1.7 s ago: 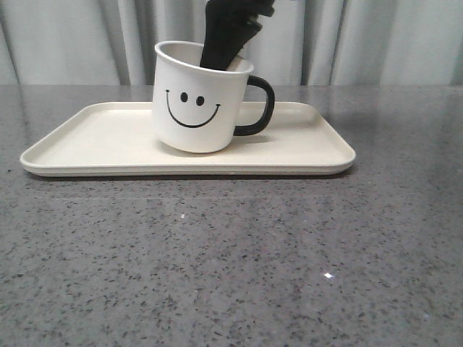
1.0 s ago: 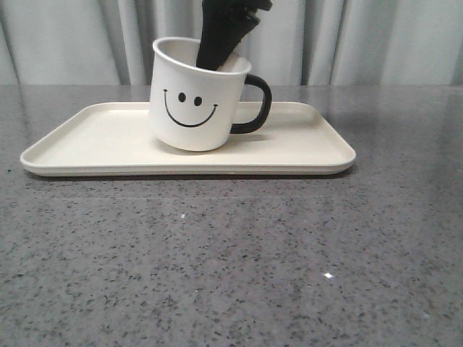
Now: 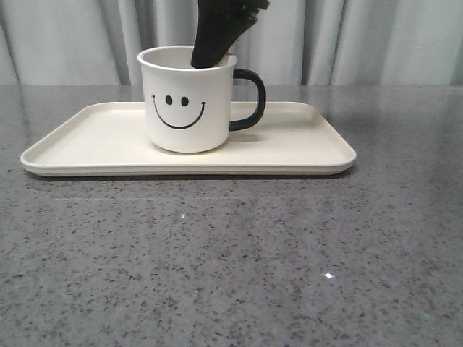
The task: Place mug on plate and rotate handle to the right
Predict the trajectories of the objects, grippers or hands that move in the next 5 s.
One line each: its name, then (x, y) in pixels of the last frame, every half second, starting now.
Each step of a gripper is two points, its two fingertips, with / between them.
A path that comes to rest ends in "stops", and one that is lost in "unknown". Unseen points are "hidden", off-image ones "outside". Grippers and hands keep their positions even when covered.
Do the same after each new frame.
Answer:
white smiley mug with black handle: (192, 98) (186, 104) stops
black gripper: (200, 68)/(214, 68) (194, 66)/(207, 66) (187, 43)/(196, 39) outside outside outside outside outside outside outside outside

